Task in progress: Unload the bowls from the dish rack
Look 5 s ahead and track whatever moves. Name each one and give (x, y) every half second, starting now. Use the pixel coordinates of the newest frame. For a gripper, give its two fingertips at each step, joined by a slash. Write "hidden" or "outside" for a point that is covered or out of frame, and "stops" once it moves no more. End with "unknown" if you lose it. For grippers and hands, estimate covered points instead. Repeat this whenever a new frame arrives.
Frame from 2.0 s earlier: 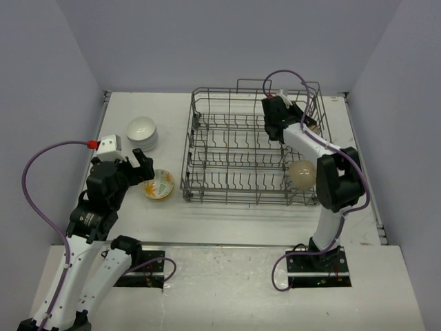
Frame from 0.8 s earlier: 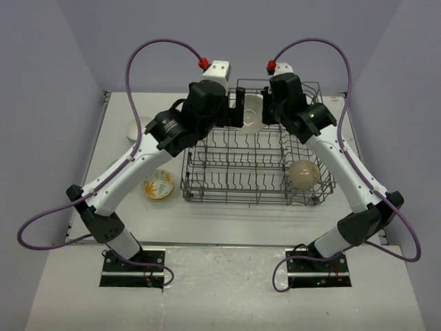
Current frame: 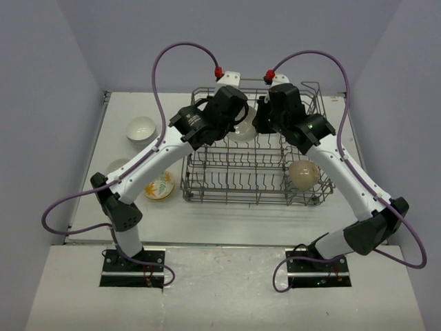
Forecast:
beige bowl with white interior: (242, 124) (178, 140) (115, 156) (115, 161) (117, 165) (121, 169) stops
robot's left gripper: (223, 118)/(223, 118) (140, 118)/(140, 118) (100, 168)/(100, 168) (105, 173)/(105, 173) (107, 176)/(107, 175) (108, 180)/(110, 177) (98, 183)/(113, 164) (109, 155)/(133, 145) (122, 162)/(147, 155) stops
robot's right gripper: (254, 122)/(256, 121) (253, 117)/(279, 117) (263, 144)/(287, 143) (261, 148)/(284, 144) (261, 148)/(283, 143) (261, 148)/(283, 144) (261, 148)/(284, 144) (269, 145)/(296, 142) (283, 162)/(306, 155) (288, 170)/(311, 163) (295, 171)/(316, 164)

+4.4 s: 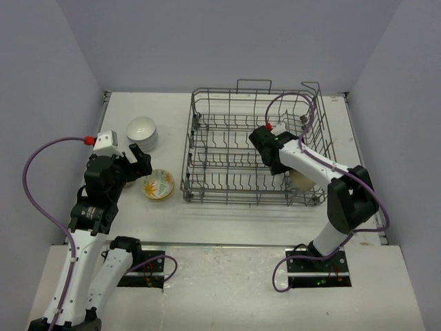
beige bowl with white interior: (303, 175) (304, 176) (307, 175) (309, 173) (308, 172) (308, 171) (308, 162) (301, 127) (263, 124) (248, 125) (211, 124)
robot's left gripper: (123, 161)/(149, 155) (124, 161)/(149, 156) (125, 161)/(151, 156) (128, 161)/(153, 157) (129, 161)/(155, 158) (129, 161)/(154, 158) (128, 162)/(153, 158) (130, 159)/(155, 155) (199, 112)/(225, 114) (223, 125)/(236, 127) (221, 123)/(221, 123)
robot's right gripper: (287, 170)/(310, 163) (295, 172)/(316, 164) (300, 169)/(320, 163) (312, 168)/(322, 164) (321, 167)/(322, 166) (321, 166)/(321, 166) (324, 153)/(325, 152) (317, 129)/(317, 129) (272, 118)/(273, 118) (267, 122)/(268, 122) (252, 121)/(273, 120)

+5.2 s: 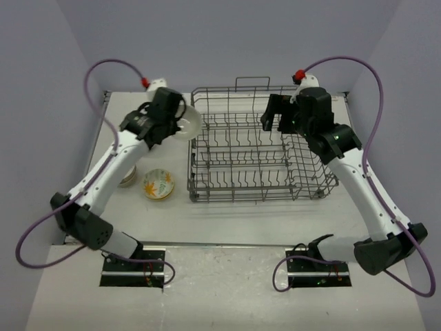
beige bowl with white interior: (185, 123) (113, 156) (114, 163) (115, 164) (118, 166) stops
robot's left gripper: (168, 126)/(169, 126) (97, 166)/(97, 166) (104, 174)/(104, 174) (105, 175)/(105, 175) (104, 177)/(108, 172) (98, 178)/(111, 164) (95, 147)/(122, 135) (76, 163)/(108, 152) (81, 179)/(111, 168) (82, 177)/(112, 166) (84, 175)/(115, 165)
robot's right gripper: (262, 119)/(288, 119) (264, 141)/(287, 140) (260, 138)/(283, 136) (262, 140)/(284, 137) (262, 140)/(285, 137) (262, 140)/(285, 137) (276, 136)/(302, 134) (326, 159)/(357, 158) (330, 177)/(361, 176) (324, 174)/(354, 173) (322, 171)/(352, 171)

